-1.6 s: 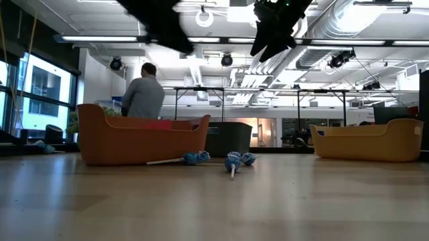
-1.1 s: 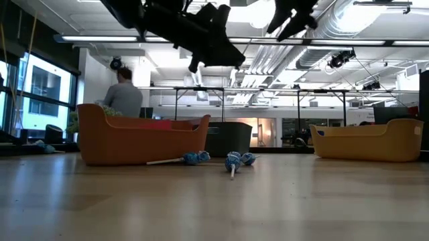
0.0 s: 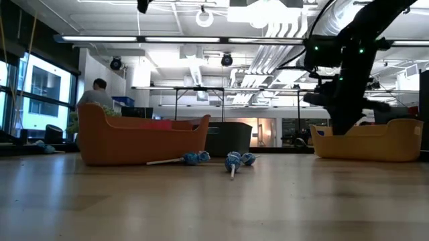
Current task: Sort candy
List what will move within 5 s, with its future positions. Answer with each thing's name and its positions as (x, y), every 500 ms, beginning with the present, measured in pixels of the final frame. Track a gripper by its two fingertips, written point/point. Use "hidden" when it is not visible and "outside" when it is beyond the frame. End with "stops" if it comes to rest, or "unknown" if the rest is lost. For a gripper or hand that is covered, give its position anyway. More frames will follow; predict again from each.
yellow plastic bin: (367, 141) (320, 141) (273, 141) (264, 141) stops
robot's left gripper: outside outside outside (213, 49)/(216, 46) (244, 92)/(253, 86) (181, 61)/(184, 44) outside outside outside outside (129, 44)/(130, 41)
robot's right gripper: (334, 139)/(335, 139) (277, 143)/(277, 143) (218, 119)/(218, 119) (266, 57)/(266, 57) (287, 51)/(287, 51) (283, 68)/(283, 68) (284, 82)/(284, 82) stops

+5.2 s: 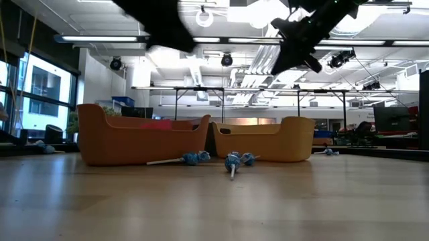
blue lollipop: (48, 149) (48, 149) (48, 149) (48, 149) (48, 149) (48, 149) (49, 149) (54, 149) (57, 149) (57, 149) hidden
robot's left gripper: (192, 50)/(194, 48) (242, 94)/(246, 89) (243, 83)/(251, 71) (214, 80)/(222, 73) (92, 117)/(108, 122) (56, 133)/(77, 140) (39, 145)/(59, 153) (60, 141)/(80, 147) (49, 150)/(73, 153) (48, 149)/(72, 151) (66, 154)/(72, 154)
robot's right gripper: (271, 74)/(271, 74) (260, 62)/(260, 62) (261, 62)/(261, 62) (258, 59)/(258, 59) (258, 59)/(258, 59) (258, 59)/(258, 59) (258, 59)/(258, 59) (255, 69)/(255, 69) stops

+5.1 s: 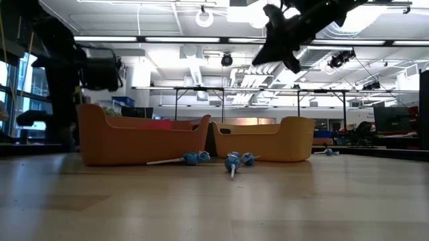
robot's left gripper: (73, 151)/(78, 151) (134, 100)/(137, 97) (231, 65)/(234, 62) (253, 89)/(266, 83) (195, 56)/(204, 46) (161, 49)/(172, 35) (160, 48)/(170, 33) (160, 47)/(171, 33) outside outside outside
robot's right gripper: (252, 64)/(252, 64) (267, 13)/(267, 13) (273, 8)/(273, 8) (273, 11)/(273, 11) (259, 11)/(259, 16) (266, 118)/(253, 118) (256, 152)/(243, 144) (254, 170)/(245, 165) (227, 84)/(226, 83) (244, 96)/(247, 97) (243, 75)/(240, 87)

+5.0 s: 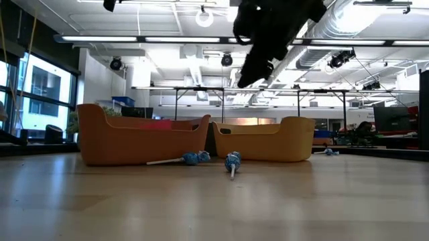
blue lollipop: (234, 157) (234, 157) (234, 159) (243, 130) (254, 94) hidden hidden hidden hidden hidden hidden
blue lollipop: (233, 165) (233, 165) (233, 165) (233, 165) (233, 165) (233, 165) (233, 165) (234, 164) (240, 143) (243, 71) hidden
robot's left gripper: outside outside outside outside outside outside (161, 2)/outside (160, 7)/outside (158, 11)/outside stops
robot's right gripper: (243, 75)/(240, 87) (244, 148)/(231, 140) (246, 170)/(231, 163) (232, 118)/(230, 118) (256, 93)/(255, 95) (253, 79)/(251, 92) (252, 112)/(230, 112) (247, 177)/(221, 166) (238, 139)/(233, 138) (252, 81)/(250, 82) (254, 96)/(253, 98)

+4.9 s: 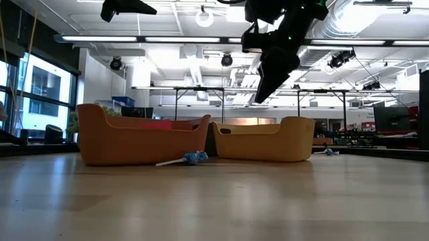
orange plastic bin: (141, 138) (141, 138) (139, 138) (131, 138) stops
blue lollipop: (189, 159) (189, 159) (189, 159) (188, 160) (213, 127) (257, 103) hidden hidden hidden hidden hidden
robot's right gripper: (258, 103)/(257, 102) (246, 107)/(231, 111) (203, 157)/(194, 149) (193, 167)/(185, 159) (218, 151)/(216, 150) (261, 95)/(260, 95) (285, 102)/(283, 110) outside outside outside (306, 73)/(306, 74)

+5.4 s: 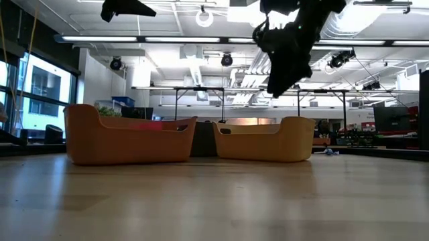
robot's right gripper: (269, 94)/(274, 97) (298, 41)/(298, 65) outside outside outside (291, 114)/(291, 113) (212, 71)/(214, 73) (207, 86)/(219, 95) (215, 92)/(226, 103) (290, 127)/(305, 126) (325, 153)/(345, 151)

